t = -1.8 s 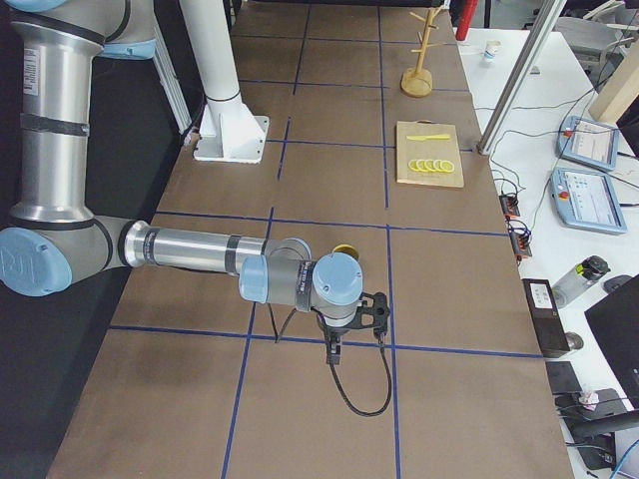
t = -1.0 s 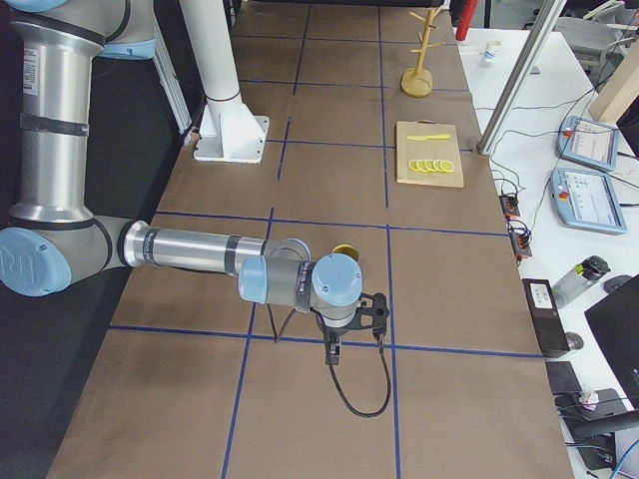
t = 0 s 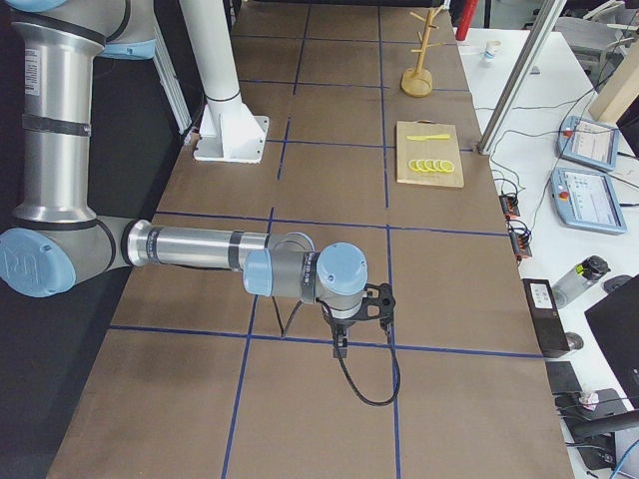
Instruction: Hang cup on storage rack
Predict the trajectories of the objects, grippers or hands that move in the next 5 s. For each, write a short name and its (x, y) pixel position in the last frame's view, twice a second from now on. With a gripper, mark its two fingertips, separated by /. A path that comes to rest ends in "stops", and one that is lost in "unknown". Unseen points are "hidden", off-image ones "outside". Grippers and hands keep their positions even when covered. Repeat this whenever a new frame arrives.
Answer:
blue cup with yellow interior: hidden hidden hidden hidden (343, 265) (343, 265) (349, 251) (358, 227) (367, 202) (366, 172) (357, 146)
robot's right gripper: (341, 311)/(340, 348) (347, 305)/(348, 341) (352, 267)/(352, 300) (356, 244)/(355, 272) (352, 252)/(350, 279) (347, 254)/(347, 281) (348, 264)/(348, 274) (350, 262)/(349, 263) (366, 218)/(365, 219) (362, 170)/(361, 170) (344, 138)/(343, 139)

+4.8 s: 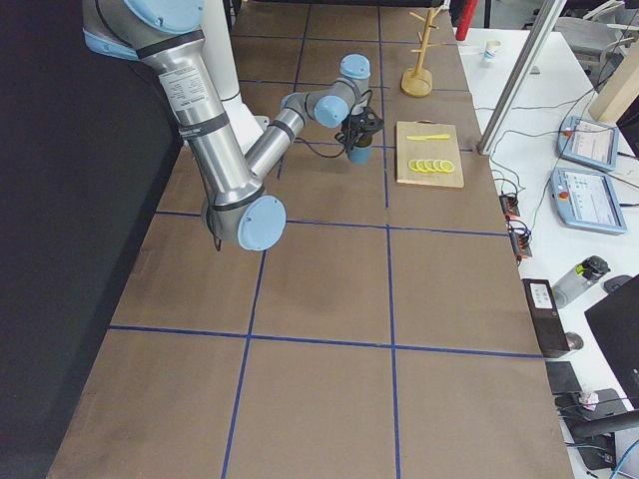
blue cup with yellow interior: (359, 149) (352, 142) (344, 135) (341, 134) stops
robot's left gripper: outside outside outside outside outside outside outside outside/(350, 6) (360, 30)/(350, 35) (355, 63)/(343, 66) (345, 96)/(331, 103)
robot's right gripper: (351, 147)/(350, 147) (336, 133)/(335, 133) (334, 130)/(333, 130) (333, 127)/(332, 128) (332, 128)/(329, 129) (339, 120)/(322, 127) (355, 110)/(335, 120) (378, 123)/(360, 137) (385, 147)/(375, 166) (381, 181)/(383, 204) (375, 201)/(380, 226)

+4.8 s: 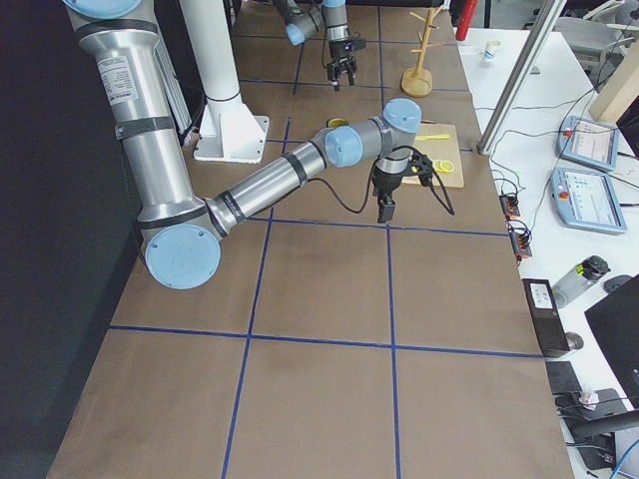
blue cup with yellow interior: (338, 135) (338, 135) (338, 135) (338, 135) (338, 135) (341, 133) (345, 130) (352, 124) (376, 103) (398, 83) (415, 68)
robot's left gripper: (350, 87)/(336, 92) (335, 109)/(321, 117) (333, 119)/(319, 127) (334, 122)/(320, 130) (333, 125)/(323, 130) (335, 125)/(327, 130) (335, 127)/(330, 130) (343, 122)/(340, 124) (367, 100)/(364, 102) (384, 82)/(383, 83) (400, 72)/(402, 71)
robot's right gripper: (376, 197)/(381, 222) (374, 203)/(379, 229) (374, 204)/(378, 229) (374, 204)/(378, 230) (373, 204)/(378, 230) (373, 205)/(377, 231) (373, 206)/(377, 231) (373, 206)/(377, 232) (377, 208)/(382, 234) (372, 232)/(379, 261) (368, 240)/(374, 271)

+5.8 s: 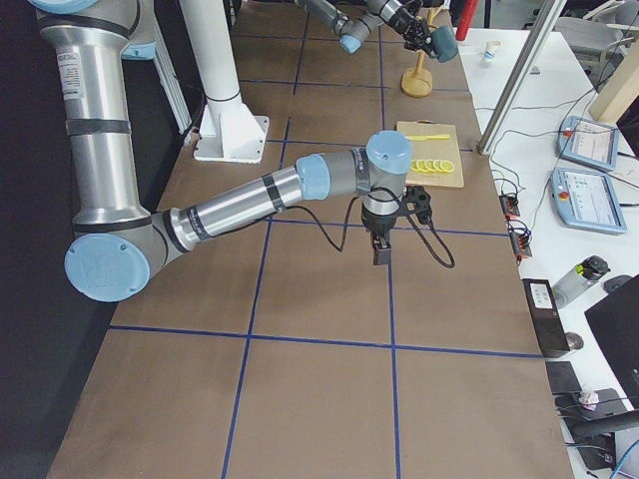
blue cup with yellow interior: (443, 44) (446, 38) (450, 32) (452, 27) (450, 29) (448, 30) (445, 31) (443, 32) (441, 33) stops
robot's left gripper: (430, 53)/(432, 49) (437, 44)/(440, 39) (442, 36)/(445, 31) (444, 32)/(446, 27) (442, 33)/(444, 27) (440, 34)/(442, 28) (436, 35)/(438, 30) (435, 35)/(437, 30) (433, 36)/(435, 31) stops

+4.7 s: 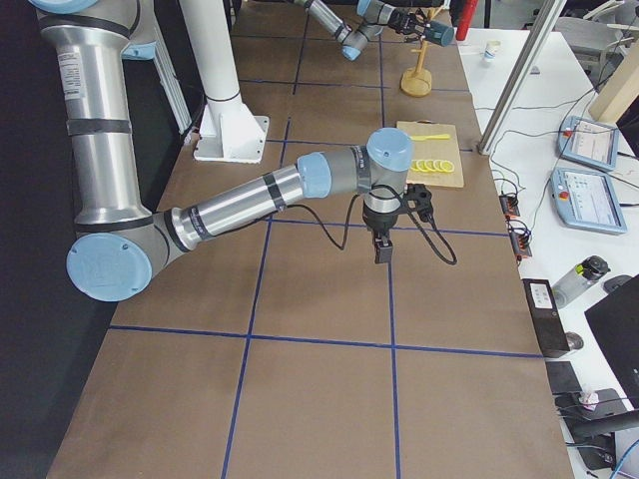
robot's left gripper: (431, 36)/(433, 31) (429, 33)/(431, 28) (425, 32)/(427, 27) (424, 32)/(426, 27) (422, 35)/(428, 23) (420, 37)/(428, 20) (414, 33)/(424, 11) (399, 23)/(410, 1) outside outside outside

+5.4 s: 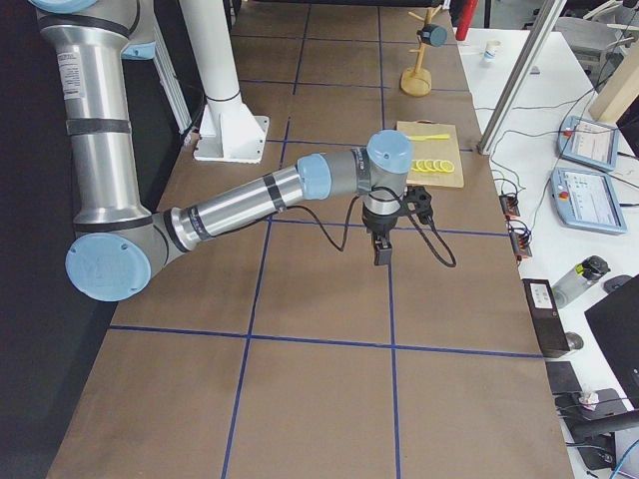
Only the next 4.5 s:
robot's right gripper: (371, 233)/(379, 263) (371, 234)/(378, 264) (371, 234)/(378, 264) (369, 236)/(376, 266) (365, 240)/(371, 271) (357, 254)/(361, 286) (356, 287)/(360, 321) (353, 319)/(356, 355) stops

